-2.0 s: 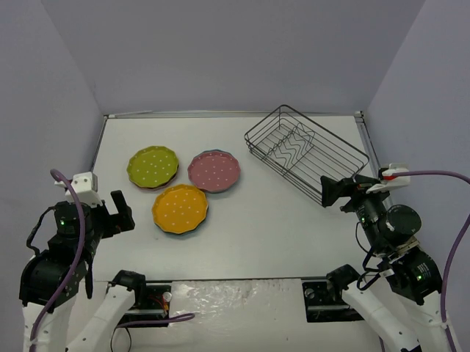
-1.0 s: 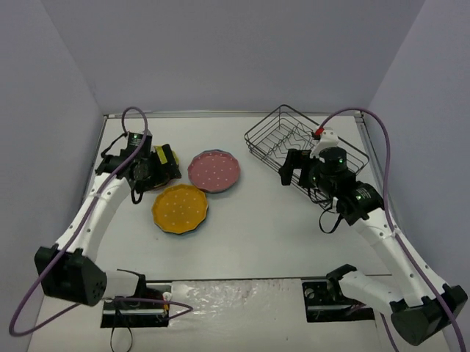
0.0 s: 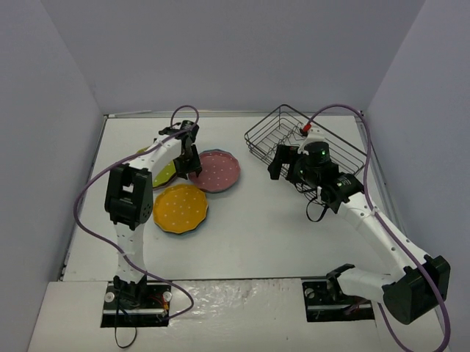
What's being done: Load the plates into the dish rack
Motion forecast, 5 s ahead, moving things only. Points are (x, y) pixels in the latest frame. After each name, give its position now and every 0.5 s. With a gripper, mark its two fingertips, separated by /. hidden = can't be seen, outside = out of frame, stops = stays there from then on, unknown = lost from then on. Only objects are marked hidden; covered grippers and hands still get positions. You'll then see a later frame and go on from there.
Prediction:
pink dotted plate: (214, 172) (215, 170) (218, 170) (220, 171) (221, 173) (222, 175) (223, 175) (223, 177) (225, 170) (229, 160) (289, 118)
robot's left gripper: (190, 178)/(197, 176) (193, 176)/(193, 176) (197, 173)/(198, 173) (200, 179)/(201, 179) (204, 182)/(204, 182) (207, 184)/(207, 184) (206, 185)/(206, 185) (206, 192)/(207, 192) (207, 192)/(212, 187) (188, 183)/(208, 171) (154, 183)/(180, 178)
robot's right gripper: (270, 168)/(294, 169) (264, 173)/(288, 174) (244, 180)/(264, 187) (235, 174)/(253, 185) (230, 179)/(246, 190) (227, 176)/(241, 187) (228, 176)/(238, 185) (234, 181)/(238, 185) (237, 172)/(239, 173) (238, 155)/(241, 155) (296, 110)/(300, 109)

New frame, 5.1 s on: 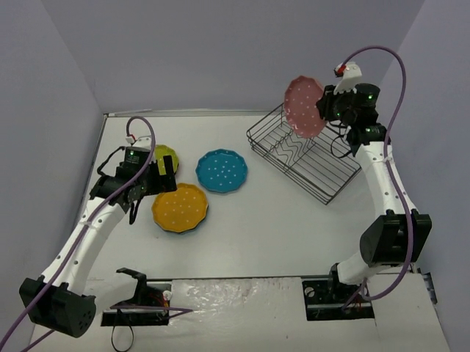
pink dotted plate: (305, 106) (323, 110) (318, 115) (311, 120) (306, 127) stops
orange dotted plate: (180, 209) (180, 209) (180, 209) (180, 209) (180, 209) (180, 209) (180, 209) (180, 209) (183, 206) (187, 202) (192, 201)
blue dotted plate: (181, 210) (181, 210) (181, 210) (181, 210) (181, 210) (181, 210) (181, 210) (181, 210) (184, 208) (188, 206) (192, 205)
robot's left gripper: (148, 188)/(174, 184) (141, 199)/(168, 196) (141, 199)/(168, 195) (142, 199)/(169, 195) (144, 203)/(170, 198) (143, 210)/(168, 202) (148, 221)/(170, 211) (156, 218)/(166, 213) (161, 219)/(161, 218) (164, 213)/(164, 213) (173, 214)/(173, 214)
robot's right gripper: (317, 103)/(321, 102) (332, 102)/(336, 101) (330, 106)/(333, 104) (316, 111)/(318, 109) (310, 116)/(317, 110) (323, 99)/(347, 91) (294, 108)/(319, 108) (251, 158)/(273, 155) (235, 168)/(256, 163) (221, 183)/(241, 182) (213, 195)/(232, 197)

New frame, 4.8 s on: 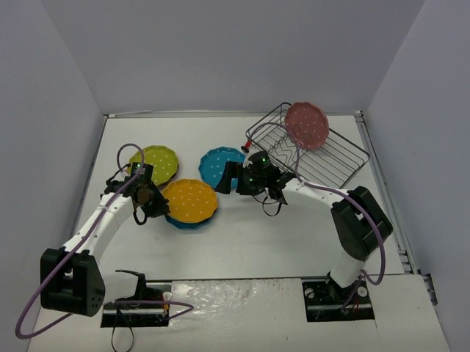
orange dotted plate: (189, 201) (194, 201) (198, 198) (199, 197) (198, 198) (198, 197) (202, 190) (223, 157) (291, 123) (305, 121) (307, 118)
robot's left gripper: (169, 211)/(169, 211) (177, 218)/(177, 218) (183, 212)/(183, 212) (185, 214)/(185, 214) (188, 217)/(188, 217) (189, 220)/(189, 219) (184, 222)/(194, 205) (157, 195)/(178, 183) (150, 210)/(174, 202) (145, 210)/(169, 204) (141, 209)/(167, 203)
robot's right gripper: (216, 190)/(235, 190) (211, 197)/(229, 200) (206, 199)/(221, 203) (207, 200)/(218, 204) (207, 198)/(215, 203) (211, 198)/(213, 200) (215, 194)/(218, 195) (226, 158)/(229, 157) (305, 116)/(309, 115) (311, 111)/(314, 109) (315, 107)/(318, 105)

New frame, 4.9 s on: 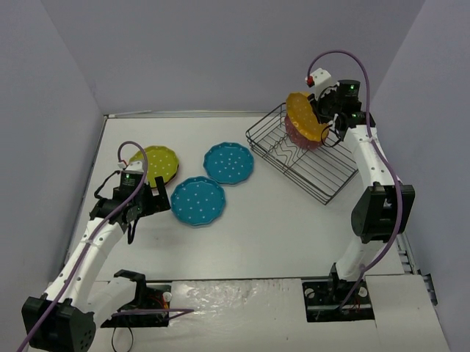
orange dotted plate: (308, 117) (305, 119) (306, 117) (306, 120) (303, 126) stops
robot's left gripper: (141, 209)/(167, 203) (141, 209)/(166, 203) (141, 211)/(167, 205) (141, 211)/(167, 205) (142, 211)/(167, 205) (144, 212)/(169, 206) (153, 217)/(176, 208) (162, 224)/(183, 213) (171, 221)/(183, 212) (178, 215)/(181, 212) (181, 213)/(182, 213)
robot's right gripper: (315, 108)/(318, 106) (312, 109)/(316, 107) (313, 107)/(317, 105) (313, 108)/(316, 106) (309, 122)/(312, 120) (308, 118)/(320, 110) (313, 104)/(339, 95) (276, 141)/(298, 138) (264, 160)/(285, 156) (253, 171)/(274, 166) (238, 186)/(257, 183)

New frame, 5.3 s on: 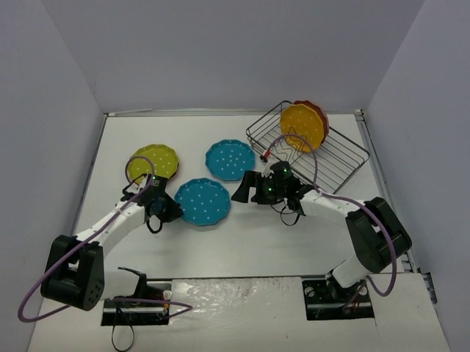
blue dotted plate: (202, 202) (206, 204) (208, 201) (207, 201) (208, 200) (218, 184) (258, 138) (302, 114) (302, 123) (298, 131) (297, 134)
robot's left gripper: (182, 215)/(182, 215) (189, 219)/(189, 219) (193, 218)/(193, 217) (194, 220)/(194, 220) (194, 223)/(194, 223) (188, 217)/(200, 199) (157, 196)/(179, 186) (145, 205)/(171, 198) (145, 205)/(170, 198) (146, 205)/(172, 199) (154, 207)/(178, 199)
robot's right gripper: (232, 199)/(249, 201) (223, 203)/(238, 209) (218, 200)/(231, 207) (213, 200)/(221, 206) (217, 202)/(219, 203) (223, 182)/(226, 182) (277, 126)/(280, 124) (307, 106)/(310, 104) (310, 116)/(313, 113) (303, 128)/(305, 126) (298, 125)/(311, 114)

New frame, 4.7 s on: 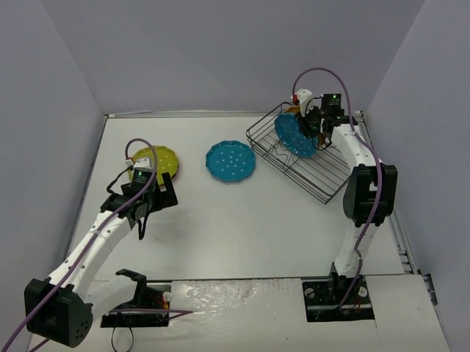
blue dotted plate: (231, 161) (231, 161) (231, 161) (231, 161) (231, 161) (230, 161) (222, 170) (212, 186) (213, 192) stops
robot's left gripper: (148, 205)/(173, 199) (158, 205)/(181, 197) (180, 184)/(202, 174) (198, 180)/(217, 171) (204, 176)/(214, 171) (212, 171)/(213, 171) (204, 179)/(205, 178) (190, 203)/(190, 202) (196, 205)/(196, 205) (200, 206)/(200, 206) (202, 206)/(202, 205)
robot's right gripper: (302, 128)/(304, 126) (299, 119)/(316, 108) (311, 111)/(337, 112) (309, 144)/(333, 148) (306, 158)/(329, 161) (302, 161)/(325, 163) (270, 178)/(290, 178) (243, 194)/(261, 199) (231, 193)/(246, 202) (224, 188)/(237, 198) (227, 193)/(232, 197)

